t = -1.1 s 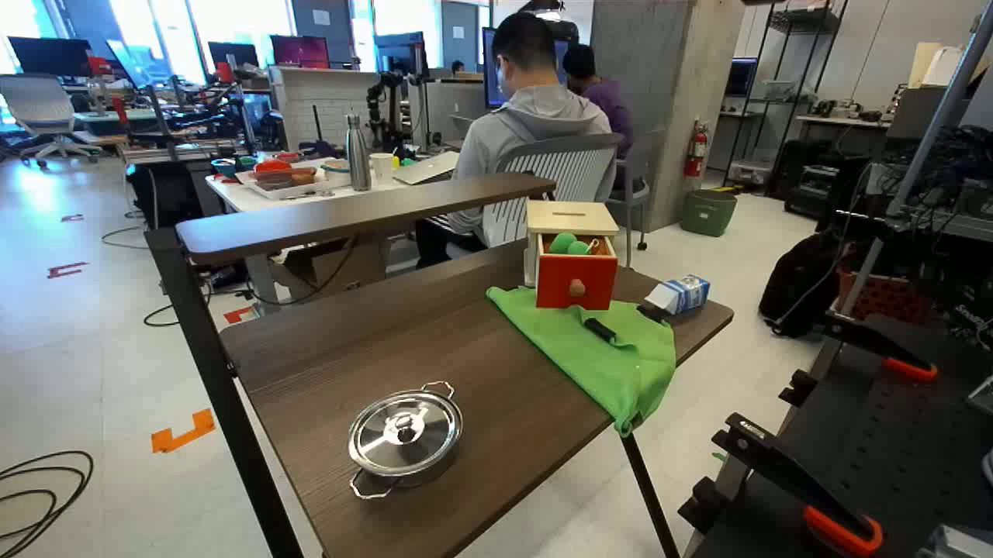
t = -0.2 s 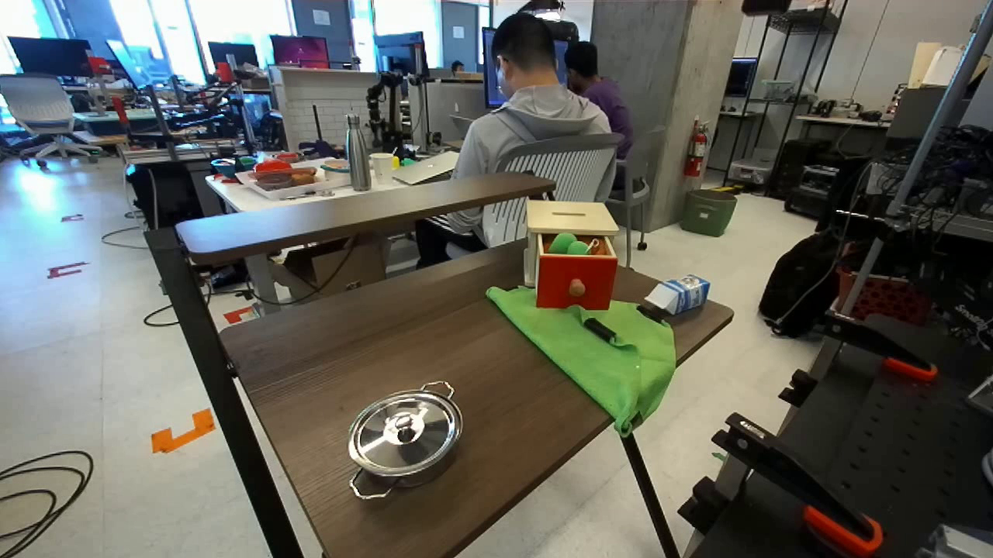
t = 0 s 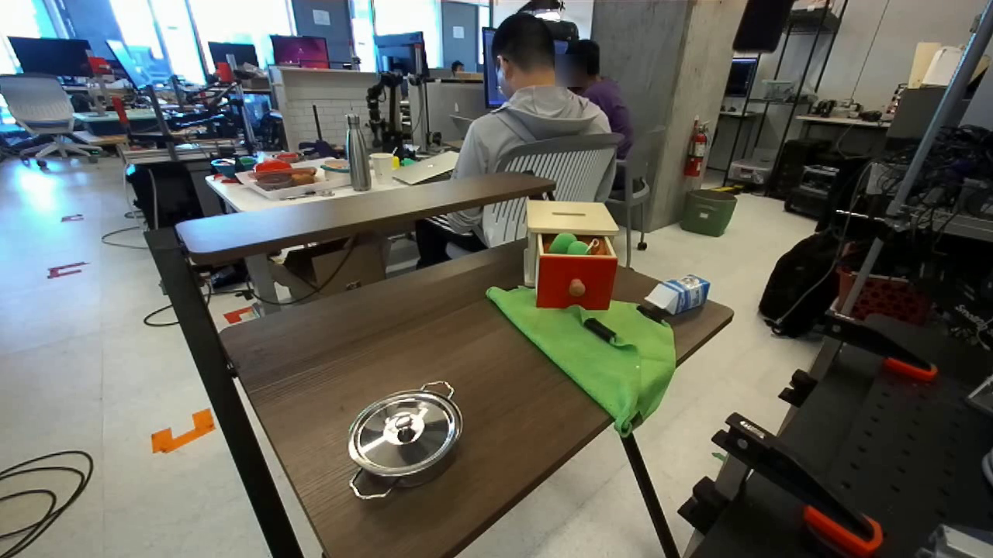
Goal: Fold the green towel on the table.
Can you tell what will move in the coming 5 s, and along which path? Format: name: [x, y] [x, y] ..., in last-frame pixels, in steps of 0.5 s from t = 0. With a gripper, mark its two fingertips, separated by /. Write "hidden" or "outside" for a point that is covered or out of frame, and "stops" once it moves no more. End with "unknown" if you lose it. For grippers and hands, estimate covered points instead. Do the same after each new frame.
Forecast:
green towel: [599, 346] [599, 346] [599, 346] [599, 346] [599, 346] [599, 346] [600, 348] [590, 353] [573, 361] [555, 368] [532, 367]
gripper: [751, 54]/outside [693, 208]/[620, 212] [687, 306]/[616, 331] [702, 354]/[632, 380] [670, 366]/[599, 388] [651, 377]/[583, 399] [631, 388]/[594, 401] [608, 397]/[606, 398] [569, 392]/[567, 393] [504, 364]/[501, 365] [467, 312]/[463, 312]

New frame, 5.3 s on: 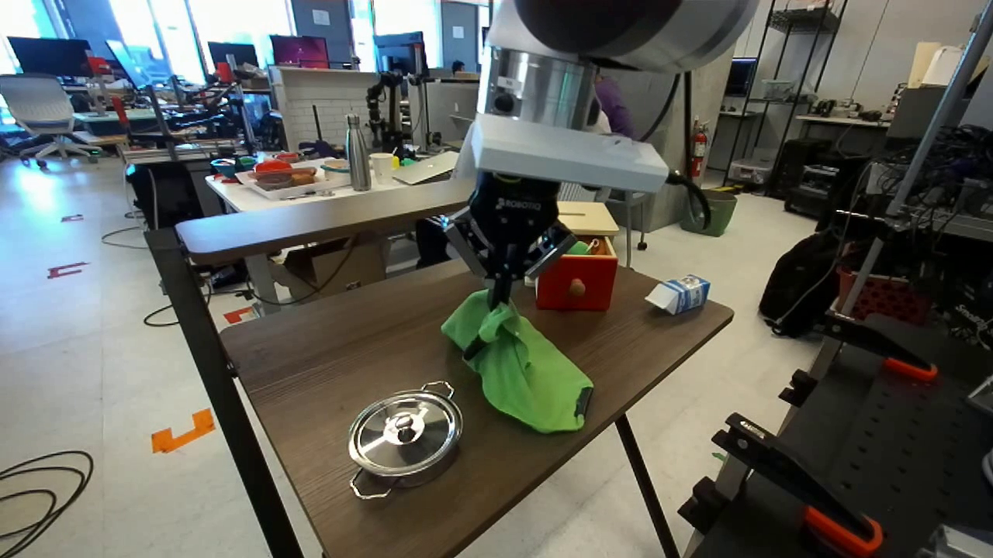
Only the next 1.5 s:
green towel: [520, 366] [538, 364] [566, 373] [575, 378]
gripper: [501, 308]/[498, 308] [584, 343]/[581, 344] [635, 381]/[632, 382] [659, 384]/[621, 389]

